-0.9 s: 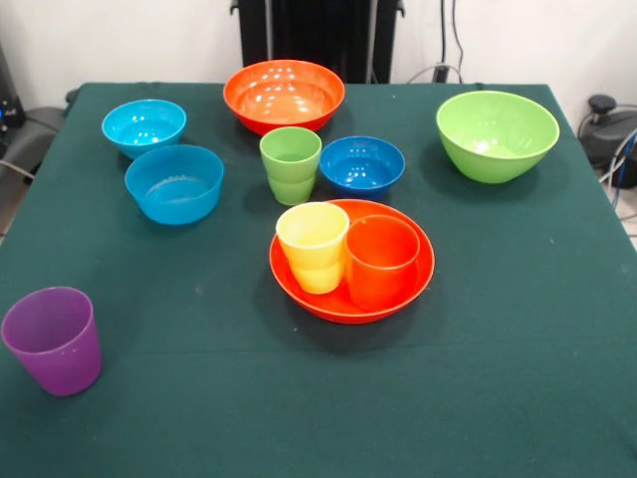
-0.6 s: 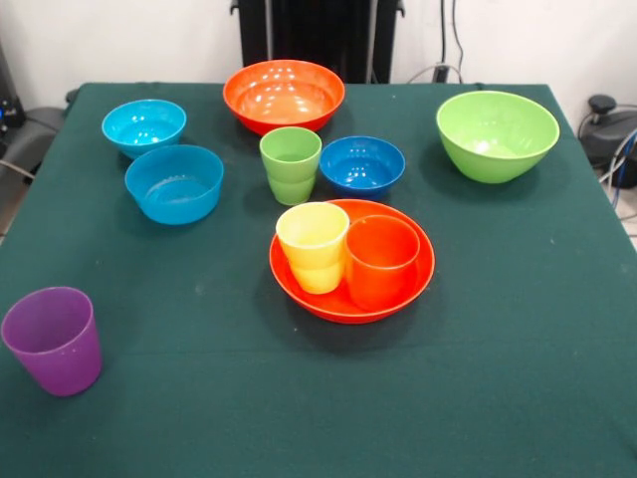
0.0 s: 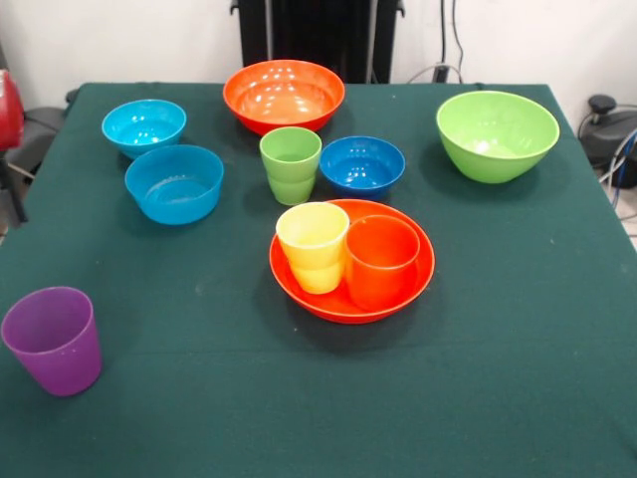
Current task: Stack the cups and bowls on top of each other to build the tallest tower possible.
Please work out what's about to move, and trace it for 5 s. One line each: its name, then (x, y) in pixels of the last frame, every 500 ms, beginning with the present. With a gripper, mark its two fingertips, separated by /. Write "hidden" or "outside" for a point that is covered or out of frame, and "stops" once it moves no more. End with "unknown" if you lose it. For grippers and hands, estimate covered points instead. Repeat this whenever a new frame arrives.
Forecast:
gripper: (12, 225)/outside (47, 204)/outside (84, 172)/(31, 184) (157, 138)/(105, 152) (252, 110)/(204, 127) (323, 106)/(280, 122) (337, 105)/(288, 115) (303, 113)/(252, 115) (287, 114)/(237, 114) (281, 112)/(231, 111) (280, 111)/(230, 110)

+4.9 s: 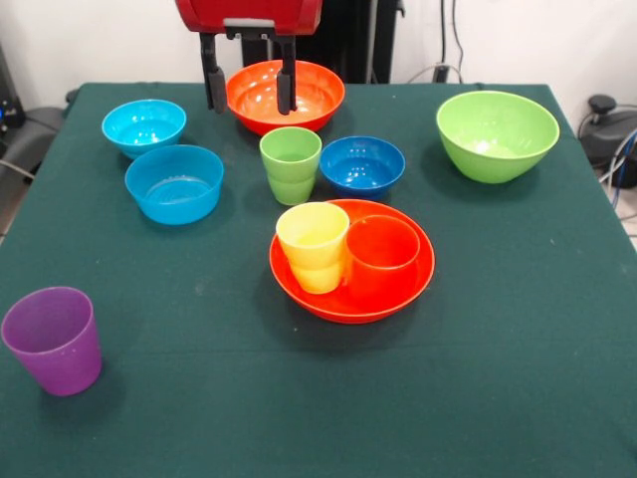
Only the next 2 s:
gripper: (280, 111)/(230, 110) (280, 112)/(229, 111) (287, 111)/(233, 110) (320, 117)/(265, 119) (343, 122)/(288, 125)

